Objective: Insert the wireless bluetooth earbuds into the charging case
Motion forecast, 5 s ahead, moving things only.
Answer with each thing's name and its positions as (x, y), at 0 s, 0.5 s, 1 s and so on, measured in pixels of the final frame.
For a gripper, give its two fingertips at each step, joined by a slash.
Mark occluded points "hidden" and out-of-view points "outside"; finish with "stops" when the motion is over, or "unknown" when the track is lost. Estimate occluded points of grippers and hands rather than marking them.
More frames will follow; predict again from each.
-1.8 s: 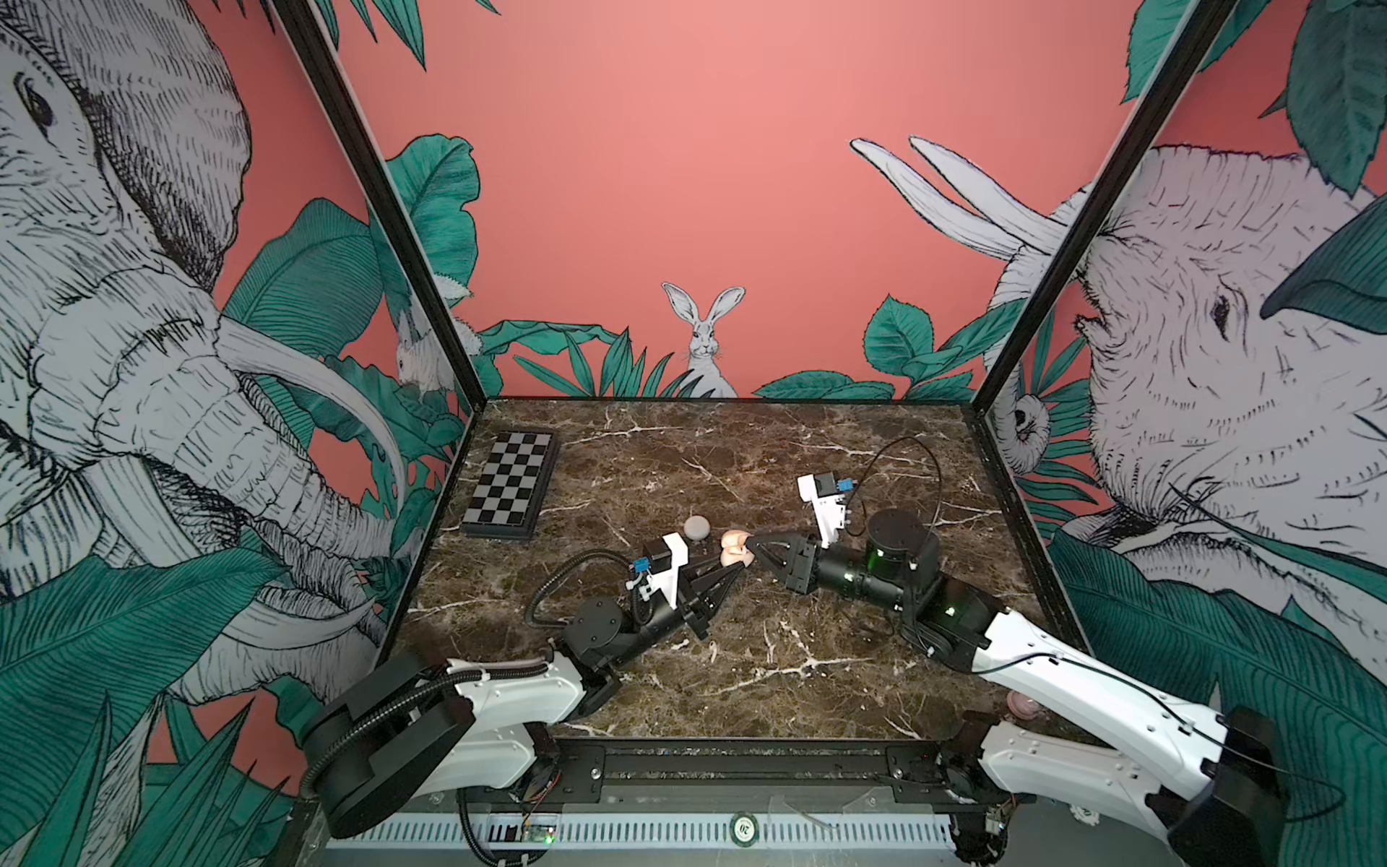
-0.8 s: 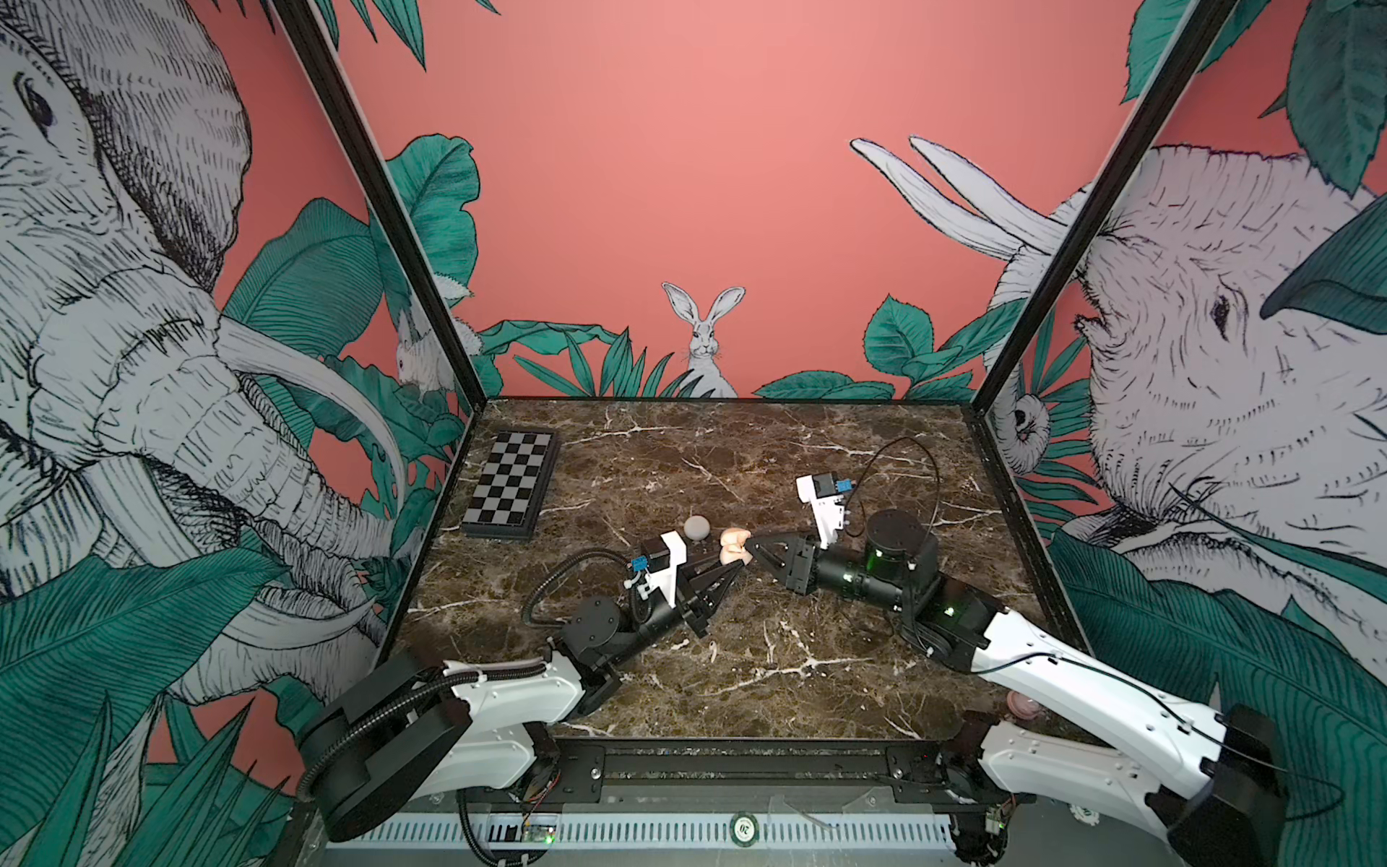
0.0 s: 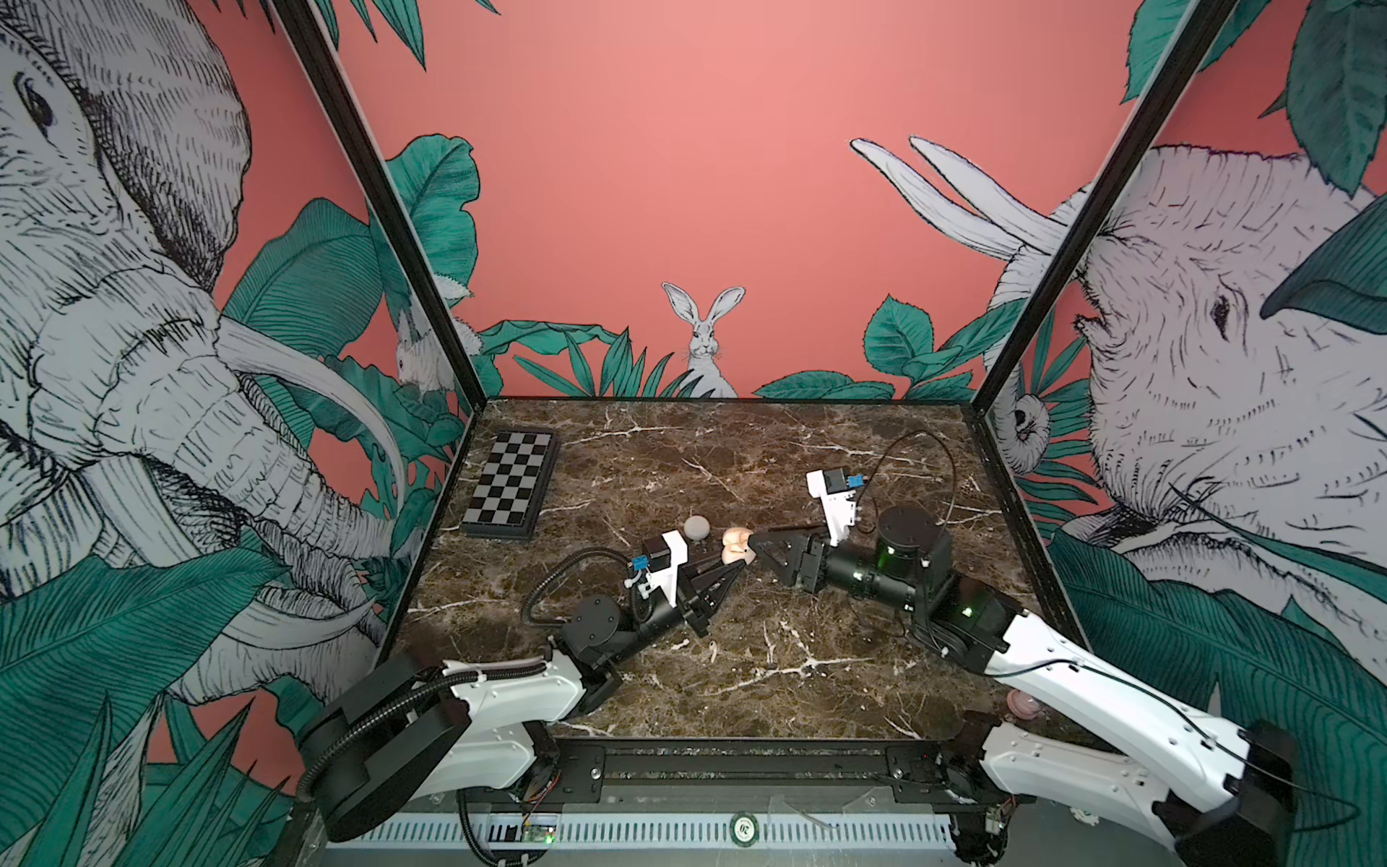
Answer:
pink charging case: (737, 544) (748, 548) (748, 556) (733, 565) (720, 572) (719, 574) (709, 569) stops
first pink earbud: (743, 551) (755, 553) (754, 560) (740, 569) (726, 577) (725, 578) (716, 574) stops
robot's left gripper: (736, 552)/(743, 561) (744, 560)/(750, 570) (742, 552)/(747, 564) (724, 573)/(729, 587) (715, 575)/(720, 589) (714, 578)/(719, 592) (703, 570)/(709, 583) stops
robot's right gripper: (750, 545)/(764, 539) (799, 523)/(831, 511) (823, 524)/(860, 520) (790, 548)/(826, 555) (773, 562)/(809, 573) (752, 595)/(792, 600) (734, 622)/(778, 618) (720, 641)/(755, 629) (710, 650)/(733, 638) (704, 653)/(718, 643) (705, 654)/(716, 646)

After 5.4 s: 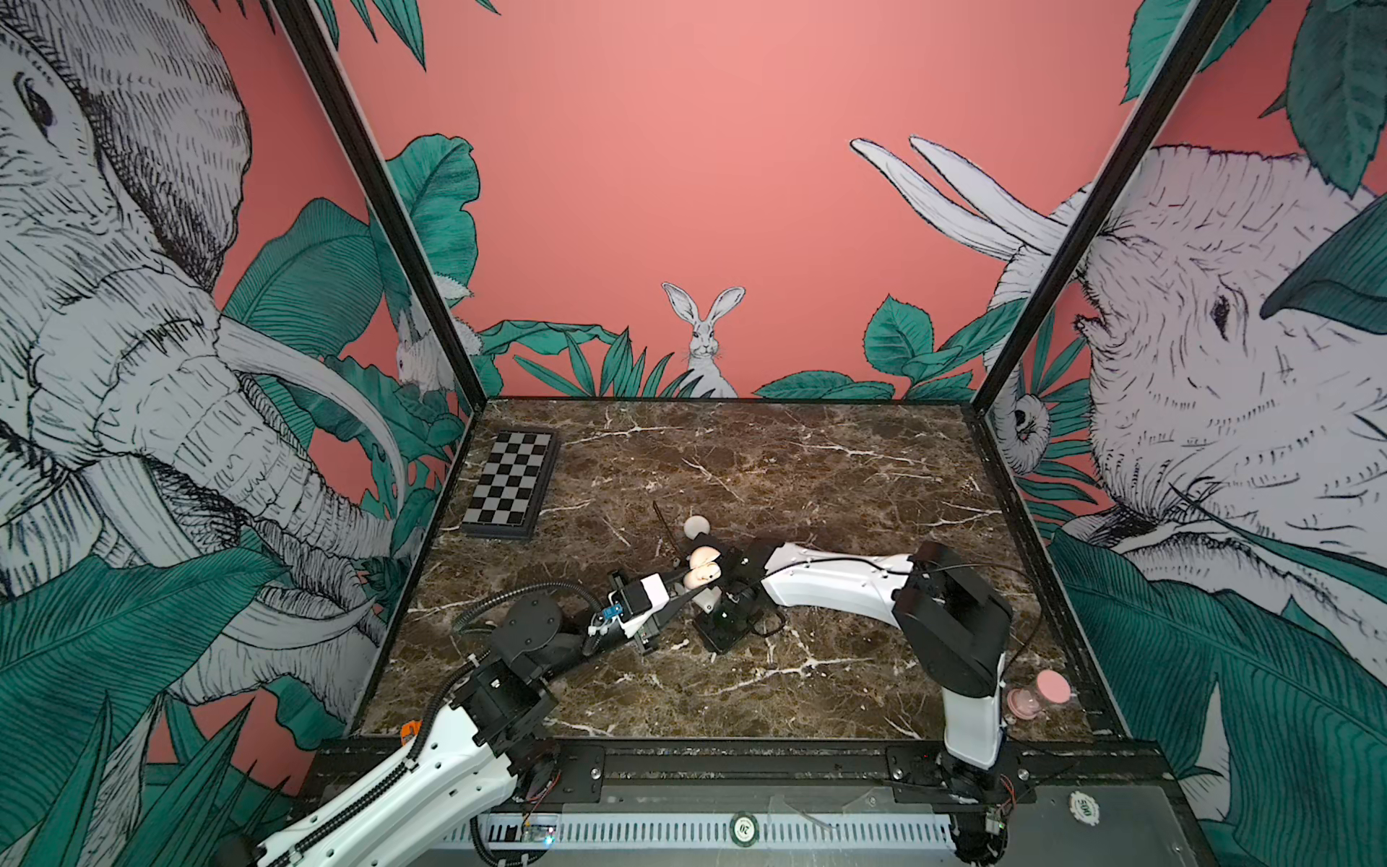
robot's right gripper: (702, 650)/(711, 644) (704, 652)/(711, 646) (718, 651)/(723, 648) (746, 640)/(750, 637) (746, 642)/(755, 636) (748, 639)/(756, 634) (750, 636)/(756, 633) (760, 622)/(765, 620) (772, 595)/(775, 593) (779, 580)/(783, 578) (786, 562)/(790, 560)

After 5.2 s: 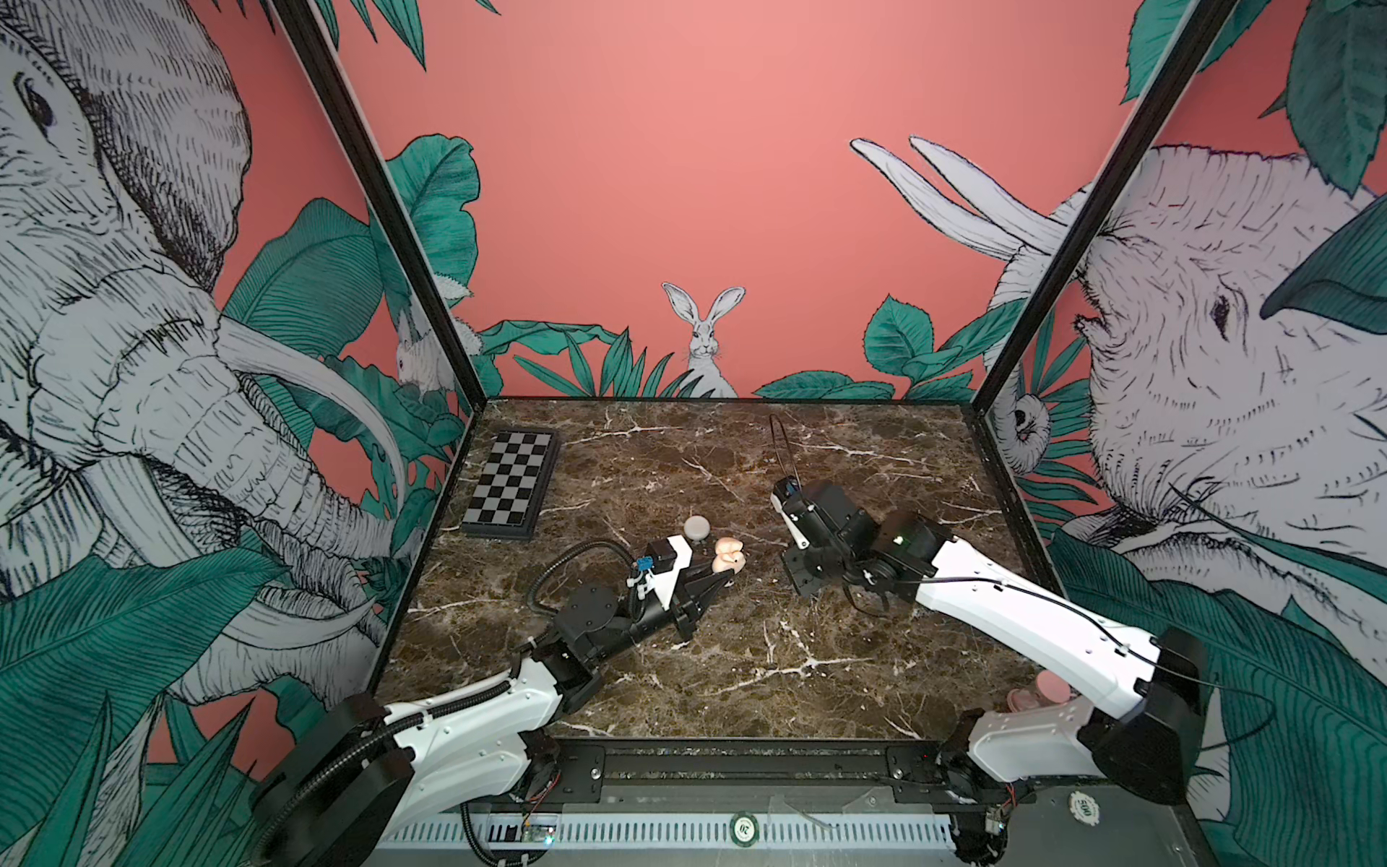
pink charging case: (728, 555) (737, 558) (747, 554) (757, 547) (762, 544) stops
first pink earbud: (735, 559) (744, 562) (754, 559) (764, 552) hidden hidden hidden hidden hidden hidden hidden
robot's left gripper: (726, 562)/(732, 571) (735, 566)/(741, 575) (744, 563)/(751, 571) (756, 555)/(762, 563) (763, 553)/(768, 561) stops
robot's right gripper: (788, 557)/(792, 555) (788, 541)/(792, 539) (781, 534)/(785, 532) (771, 529)/(774, 528) (764, 526)/(767, 524) stops

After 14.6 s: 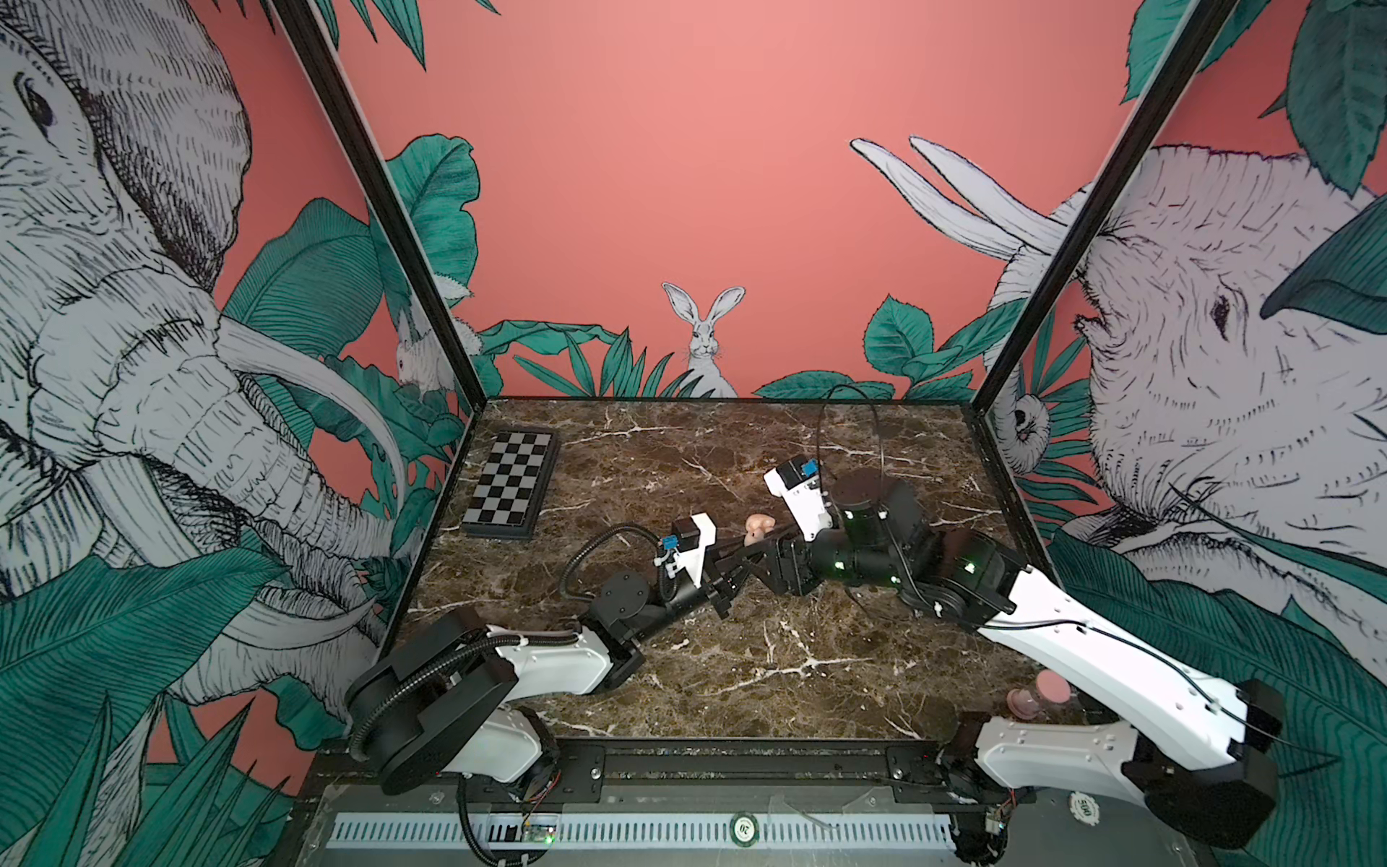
pink charging case: (759, 529) (765, 542) (769, 551) (770, 553) (772, 555) (747, 552) (710, 584) (685, 620) hidden hidden (689, 635)
robot's left gripper: (758, 539)/(765, 547) (764, 548)/(770, 557) (768, 553)/(773, 563) (768, 553)/(773, 563) (768, 552)/(773, 562) (748, 547)/(755, 551) (698, 584)/(707, 585) (682, 634)/(690, 634) (690, 637)/(698, 637) (677, 641)/(703, 640) (653, 618)/(701, 619)
robot's right gripper: (734, 559)/(758, 545) (755, 526)/(794, 506) (744, 548)/(769, 532) (743, 559)/(764, 542) (754, 564)/(771, 544) (788, 507)/(833, 497) (777, 523)/(824, 517) (766, 523)/(811, 517) stops

